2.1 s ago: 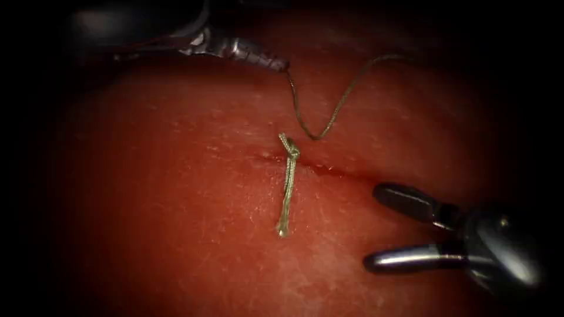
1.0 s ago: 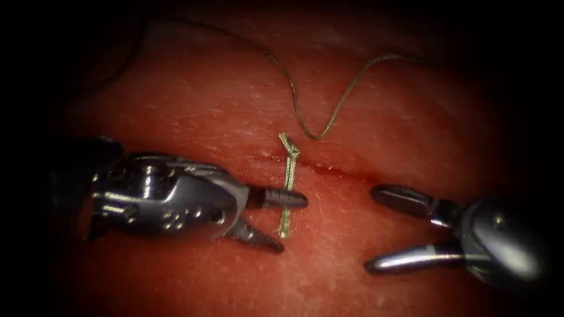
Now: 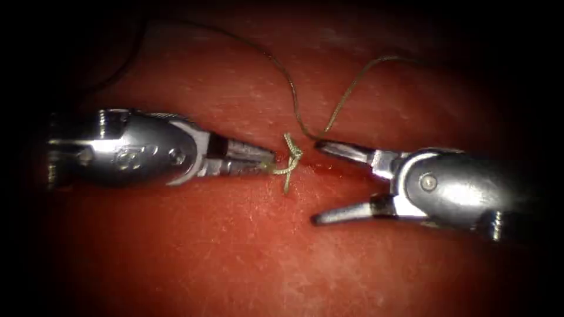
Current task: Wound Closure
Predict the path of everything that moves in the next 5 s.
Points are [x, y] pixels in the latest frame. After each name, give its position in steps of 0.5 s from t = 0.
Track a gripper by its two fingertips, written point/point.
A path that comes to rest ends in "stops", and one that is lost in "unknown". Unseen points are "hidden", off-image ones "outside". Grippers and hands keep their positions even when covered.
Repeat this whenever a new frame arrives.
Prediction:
short green suture tail: [271, 169] [271, 165] [277, 165] [253, 155] [251, 158] [249, 161] [248, 164] [248, 164] [248, 164] [249, 166] [249, 171]
left gripper: [275, 156]/[271, 167] [277, 151]/[274, 163] [285, 156]/[282, 167] [262, 145]/[259, 158] [258, 149]/[256, 161] [255, 152]/[252, 164] [252, 155]/[249, 166] [252, 155]/[250, 166] [254, 156]/[252, 168] [257, 159]/[255, 171] [259, 162]/[256, 175]
right gripper: [316, 145]/[311, 220] [282, 134]/[277, 205] [252, 134]/[247, 199] [243, 123]/[238, 188] [281, 123]/[275, 190] [318, 122]/[312, 192] [348, 122]/[342, 194] [336, 122]/[329, 195] [283, 121]/[276, 194] [235, 118]/[229, 186] [196, 125]/[195, 184]

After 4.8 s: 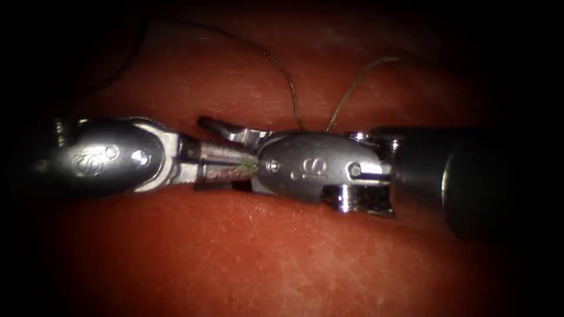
curved suture needle: [122, 62] [122, 62] [122, 62] [122, 62] [122, 62] [122, 62] [121, 67] [123, 70] [146, 61] [196, 21] [259, 51]
long green suture thread: [295, 84] [295, 84] [295, 84] [295, 84] [295, 84] [295, 84] [287, 56] [293, 35] [299, 114] [385, 66] [412, 48]
short green suture tail: [248, 166] [230, 172] [196, 169] hidden [65, 193] stops
left gripper: [257, 159]/[255, 172] [240, 164]/[238, 177] [164, 176]/[161, 188] [73, 204]/[70, 215] outside [125, 73]/[115, 83] [128, 89]/[123, 95] [123, 94]/[120, 99] [132, 74]/[130, 85] [183, 37]/[184, 49] [240, 68]/[243, 86]
right gripper: [197, 121]/[194, 187] [203, 128]/[203, 188] [246, 122]/[242, 193] [309, 106]/[303, 181] [317, 106]/[310, 181] [317, 107]/[309, 182] [311, 108]/[303, 183] [306, 108]/[298, 183] [305, 98]/[288, 172] [308, 64]/[267, 128] [323, 56]/[285, 95]

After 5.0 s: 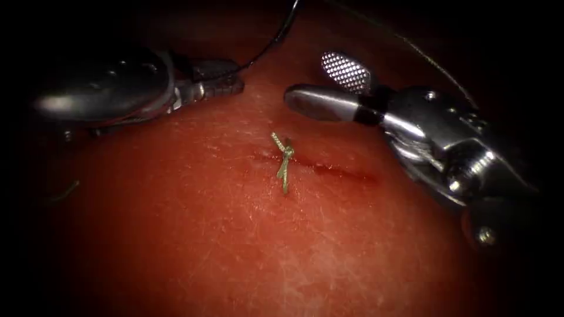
curved suture needle: [259, 51] [293, 77] [298, 91] [264, 145] [269, 118] [249, 105] [230, 96] [226, 91] [243, 75] [243, 100] [247, 117]
long green suture thread: [412, 48] [436, 77] [423, 76] [419, 92] [421, 77] [405, 73] [392, 69] [393, 58] [395, 34] [388, 30] [388, 36]
left gripper: [240, 68]/[243, 86] [269, 92]/[272, 112] [281, 97]/[285, 116] [227, 42]/[239, 92] [216, 87]/[223, 134] [210, 96]/[219, 143] [205, 106]/[214, 144] [213, 108]/[216, 119] [235, 95]/[237, 105] [238, 132]/[240, 140] [237, 164]/[237, 172]
right gripper: [323, 56]/[285, 95] [312, 43]/[277, 80] [305, 63]/[293, 77] [306, 93]/[299, 113] [304, 69]/[300, 96] [286, 60]/[282, 90] [267, 54]/[264, 86] [271, 43]/[245, 77] [316, 4]/[229, 46] [284, 34]/[244, 94] [260, 55]/[224, 122]

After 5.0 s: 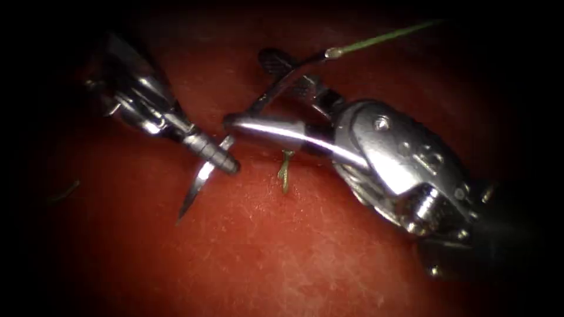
curved suture needle: [247, 117] [250, 122] [253, 126] [282, 130] [365, 129] [393, 107] [376, 103] [360, 100] [346, 100] [345, 108] [345, 112]
long green suture thread: [388, 36] [390, 36] [393, 37] [416, 46] [465, 54] [459, 47] [448, 51] [436, 54] [428, 62] [431, 81] [432, 96]
left gripper: [237, 164]/[237, 172] [240, 168]/[240, 176] [244, 172]/[243, 180] [264, 160]/[264, 175] [287, 143]/[287, 185] [312, 194]/[311, 247] [319, 200]/[319, 247] [325, 205]/[327, 247] [329, 210]/[333, 248] [326, 210]/[329, 249] [323, 210]/[327, 249]
right gripper: [260, 55]/[224, 122] [261, 57]/[232, 107] [262, 59]/[241, 93] [289, 59]/[275, 81] [365, 64]/[355, 85] [383, 47]/[377, 67] [367, 42]/[361, 64] [351, 37]/[345, 61] [337, 36]/[331, 62] [334, 48]/[326, 74] [331, 55]/[323, 79]

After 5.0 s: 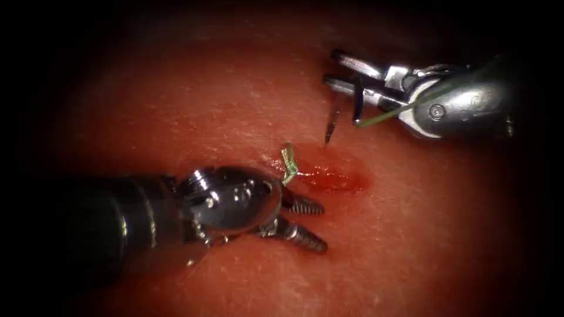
curved suture needle: [345, 112] [333, 150] [321, 197] [321, 208] [321, 209] [336, 181] [345, 145] [344, 132] [336, 133] [328, 134] [321, 136]
long green suture thread: [432, 96] [425, 139] [427, 206] [427, 217] [427, 211] [427, 173] [435, 122] [432, 104] [414, 79] [397, 55] [375, 44]
left gripper: [323, 210]/[327, 249] [318, 209]/[321, 247] [315, 209]/[318, 246] [313, 209]/[316, 246] [314, 210]/[317, 247] [317, 213]/[320, 251] [319, 215]/[323, 253] [317, 216]/[321, 254] [316, 217]/[319, 254] [316, 218]/[318, 255] [312, 218]/[315, 255]
right gripper: [331, 55]/[323, 79] [310, 100]/[304, 124] [301, 150]/[294, 172] [301, 156]/[294, 177] [301, 159]/[294, 180] [312, 129]/[303, 152] [326, 94]/[317, 118] [325, 77]/[316, 100] [318, 74]/[309, 96] [310, 70]/[302, 91] [304, 75]/[297, 92]

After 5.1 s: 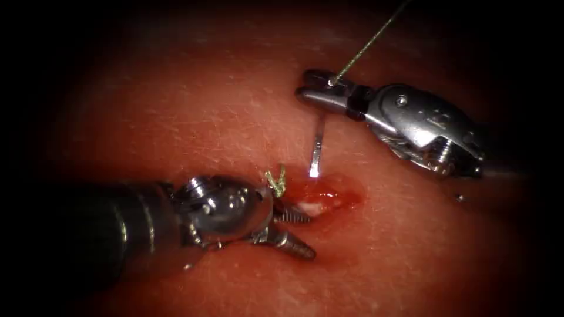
curved suture needle: [320, 137] [321, 134] [321, 134] [319, 149] [319, 170] [326, 171] [327, 166] [328, 161] [326, 160] [318, 193] [328, 203]
long green suture thread: [371, 41] [360, 31] [356, 25] [344, 29] [335, 42] [350, 45] [356, 44] [360, 41] [356, 44] [342, 66] [358, 66]
left gripper: [311, 218]/[315, 255] [311, 219]/[314, 255] [310, 219]/[314, 256] [309, 219]/[314, 256] [308, 218]/[310, 257] [311, 218]/[304, 262] [322, 213]/[315, 255] [337, 208]/[329, 246] [349, 203]/[344, 232] [344, 212]/[346, 229] [343, 226]/[342, 245]
right gripper: [302, 76]/[296, 92] [303, 72]/[297, 86] [301, 76]/[296, 91] [293, 101]/[289, 114] [290, 130]/[286, 148] [309, 128]/[301, 162] [339, 123]/[330, 161] [372, 117]/[362, 157] [396, 114]/[385, 156] [385, 121]/[374, 167] [375, 130]/[364, 178]

